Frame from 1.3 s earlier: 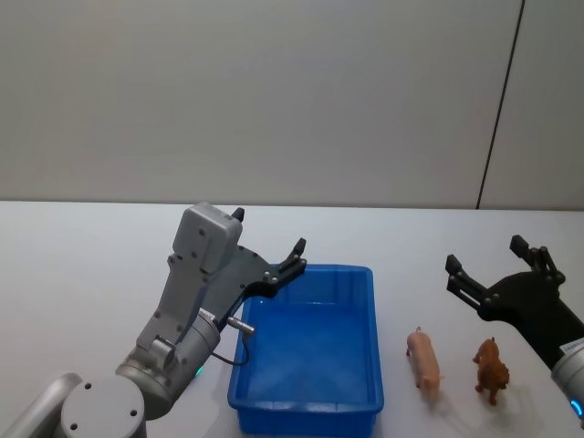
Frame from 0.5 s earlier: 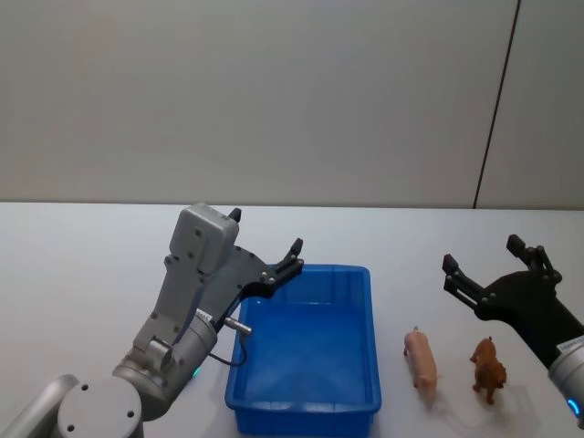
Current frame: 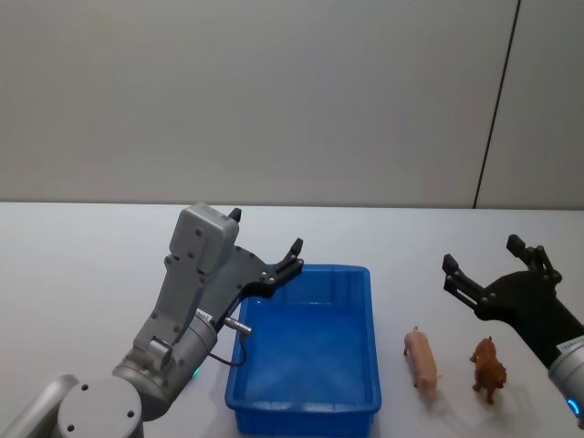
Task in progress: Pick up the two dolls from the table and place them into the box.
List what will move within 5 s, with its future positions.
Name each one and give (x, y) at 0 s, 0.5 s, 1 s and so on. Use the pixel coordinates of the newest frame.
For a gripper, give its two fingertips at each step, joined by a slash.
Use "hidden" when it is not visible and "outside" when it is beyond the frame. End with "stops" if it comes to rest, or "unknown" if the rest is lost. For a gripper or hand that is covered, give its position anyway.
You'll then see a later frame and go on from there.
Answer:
brown toy lion: (489, 370) (489, 370) (489, 370) (489, 370) (489, 370) (489, 370) (489, 370) (492, 367) (492, 345) (466, 308) (412, 283)
robot's right gripper: (446, 264)/(506, 244) (448, 266)/(508, 247) (456, 287)/(517, 273) (454, 320)/(514, 306) (453, 351)/(512, 338) (462, 372)/(521, 360) (465, 373)/(511, 363) (475, 365)/(497, 359) (480, 348)/(503, 343) (456, 307)/(479, 300) (405, 287)/(427, 277)

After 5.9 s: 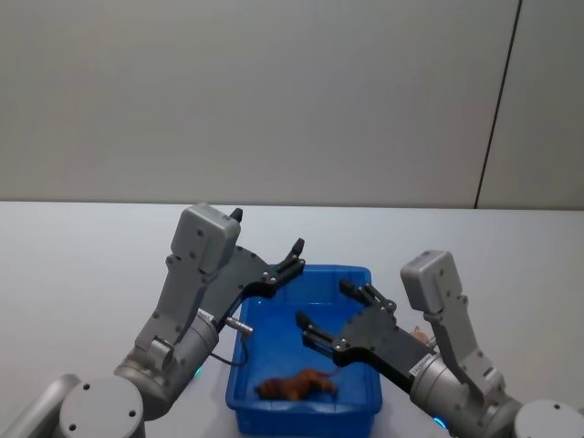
pink toy pig: (422, 363) (422, 363) (422, 363) (422, 363) (422, 363) (422, 363) (422, 363) (421, 362) (412, 330) (401, 291) (316, 314)
robot's right gripper: (298, 320)/(337, 289) (309, 323)/(357, 289) (344, 322)/(396, 293) (384, 332)/(440, 310) (396, 347)/(452, 328) (395, 358)/(450, 340) (394, 364)/(444, 350) (405, 366)/(432, 359) (407, 344)/(427, 338) (384, 298)/(404, 291) (341, 295)/(368, 284)

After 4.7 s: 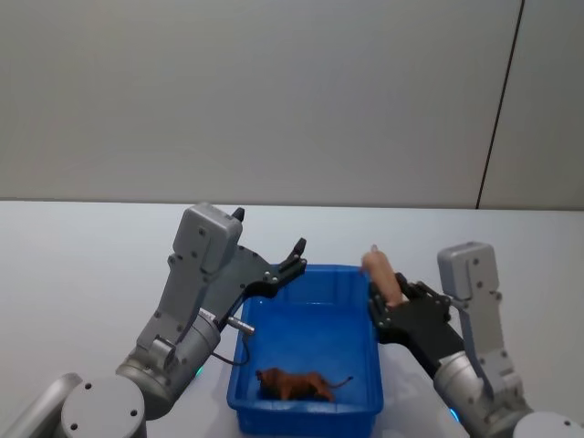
pink toy pig: (384, 280) (270, 336) (297, 330) stops
robot's left gripper: (236, 211)/(294, 240) (236, 211)/(294, 240) (236, 211)/(294, 240) (236, 211)/(294, 240) (236, 211)/(294, 240) (226, 219)/(284, 246) (198, 246)/(255, 268) (173, 278)/(229, 295) (152, 301)/(207, 315) (146, 316)/(199, 328) (150, 325)/(200, 336)
robot's right gripper: (367, 290)/(387, 282) (325, 306)/(363, 289) (318, 314)/(369, 290) (361, 303)/(416, 283) (406, 301)/(465, 286) (421, 302)/(481, 288) (425, 302)/(486, 289) stops

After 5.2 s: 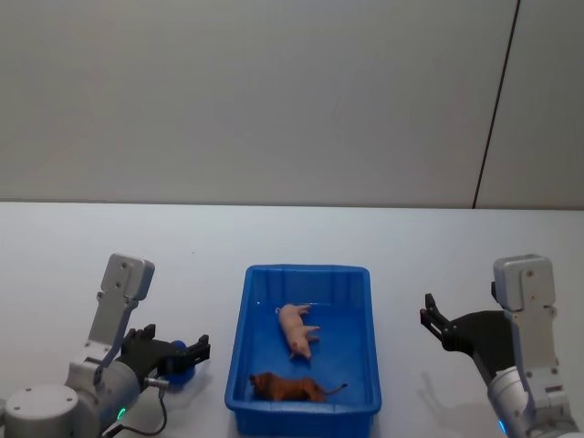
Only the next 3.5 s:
round blue toy: (178, 364) (175, 364) (173, 363) (188, 334) (208, 297) (257, 278) (334, 370) (331, 370)
robot's left gripper: (151, 328)/(201, 339) (162, 336)/(192, 341) (167, 343)/(180, 345) (176, 323)/(185, 325) (211, 277)/(217, 279) (258, 259)/(265, 262) (299, 257)/(325, 277) (308, 255)/(350, 293)

